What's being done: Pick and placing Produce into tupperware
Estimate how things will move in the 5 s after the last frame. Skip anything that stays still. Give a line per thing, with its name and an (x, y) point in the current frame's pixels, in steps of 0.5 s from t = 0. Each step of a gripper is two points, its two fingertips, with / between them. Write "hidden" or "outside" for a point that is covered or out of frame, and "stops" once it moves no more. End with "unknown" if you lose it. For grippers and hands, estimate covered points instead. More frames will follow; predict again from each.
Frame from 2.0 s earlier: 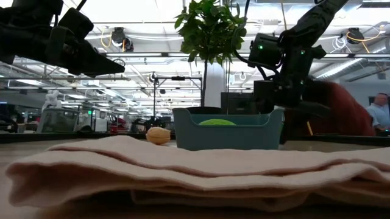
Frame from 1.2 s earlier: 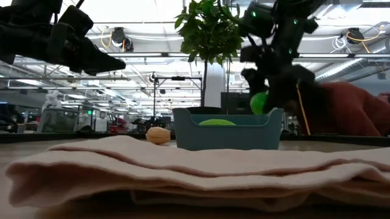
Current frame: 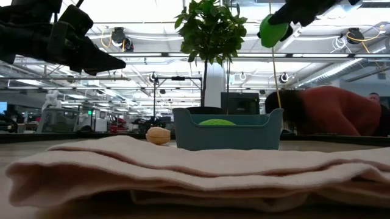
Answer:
green lime: (273, 30) (257, 32) (238, 19) (239, 41) (237, 63) (238, 73) (243, 75) (249, 77) (247, 81) (246, 86) (244, 92)
robot's left gripper: (126, 64)/(125, 63) (126, 64)/(125, 63) (126, 64)/(125, 64) (126, 64)/(125, 64) (126, 64)/(125, 64) (125, 67)/(125, 67) (125, 67)/(125, 67) (125, 68)/(125, 67) (125, 68)/(124, 67) (125, 70)/(124, 69) (124, 72)/(123, 71)
robot's right gripper: (269, 19)/(260, 30) (252, 18)/(245, 32) (235, 3)/(227, 20) (236, 29)/(227, 43) (237, 52)/(228, 65) (234, 69)/(232, 77) (238, 73)/(241, 81) (241, 72)/(243, 80) (244, 80)/(244, 83) (247, 89)/(248, 88) (244, 93)/(246, 94)

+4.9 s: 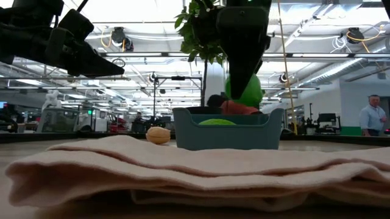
green lime: (244, 90) (244, 98) (248, 106) (248, 109) (246, 109) (248, 110) (256, 124) (254, 126) (255, 128) (256, 130) (257, 131)
teal plastic container: (228, 130) (228, 130) (228, 130) (228, 130) (228, 130) (228, 130) (231, 130) (232, 130) (235, 130) (239, 130) (243, 130)
robot's right gripper: (243, 92)/(245, 92) (246, 101)/(243, 102) (255, 112)/(246, 111) (252, 113)/(243, 113) (250, 113)/(242, 114) (257, 114)/(245, 115) (264, 132)/(252, 131) (261, 131)/(248, 133) (264, 139)/(251, 140) (265, 142)/(250, 141) (263, 136)/(249, 135)

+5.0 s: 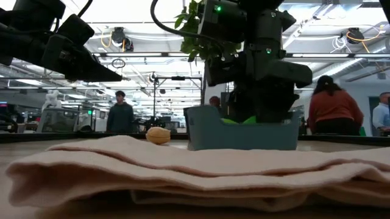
green lime: (257, 131) (261, 130) (249, 131) (242, 131) (242, 131) (242, 131) (243, 131) stops
light green bumpy vegetable: (223, 131) (220, 131) (220, 131) (219, 131) (219, 131) (219, 131) (218, 131) (218, 131) (216, 131) (215, 130) (213, 130)
robot's right gripper: (263, 136)/(249, 135) (256, 109)/(246, 113) (256, 106)/(246, 109) (247, 106)/(239, 107) (235, 89)/(233, 90) (238, 99)/(238, 99) (251, 112)/(251, 112) (255, 113)/(255, 113) (258, 113)/(258, 113) (261, 113)/(261, 113) (262, 113)/(262, 113)

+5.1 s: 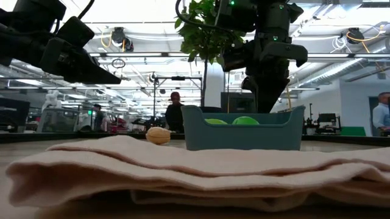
robot's right gripper: (262, 113)/(262, 113) (255, 92)/(255, 92) (237, 58)/(237, 58) outside outside outside (274, 18)/(274, 18) (286, 14)/(286, 14) (294, 6)/(294, 6) (298, 18)/(298, 18) (299, 24)/(299, 24)

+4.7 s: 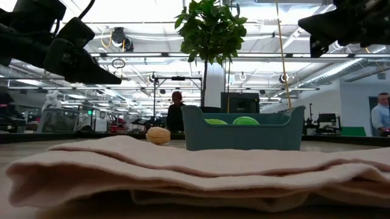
robot's left gripper: (122, 81)/(121, 81) (125, 78)/(125, 77) (131, 63)/(132, 60) (152, 81)/(156, 77) (159, 87)/(163, 83) (152, 91)/(156, 88) (158, 87)/(158, 86) (165, 79)/(161, 78) (166, 79)/(162, 77) (165, 89)/(163, 87) (165, 98)/(168, 97)
robot's right gripper: (299, 17)/(299, 17) (300, 32)/(300, 32) (301, 36)/(301, 36) (301, 38)/(301, 38) (301, 40)/(301, 40) stops

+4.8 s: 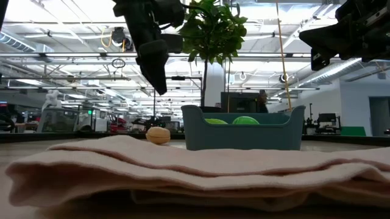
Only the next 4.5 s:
tan walnut: (158, 136) (158, 136) (158, 136) (158, 136) (158, 136) (158, 136) (157, 135) (156, 135) (154, 135) (154, 125)
robot's left gripper: (164, 95)/(166, 93) (165, 105)/(169, 106) (167, 111)/(168, 115) (165, 112)/(169, 115) (165, 119)/(167, 123) (166, 136)/(165, 144) (166, 139)/(165, 148) (164, 141)/(163, 149) (164, 141)/(162, 146) (164, 129)/(163, 133)

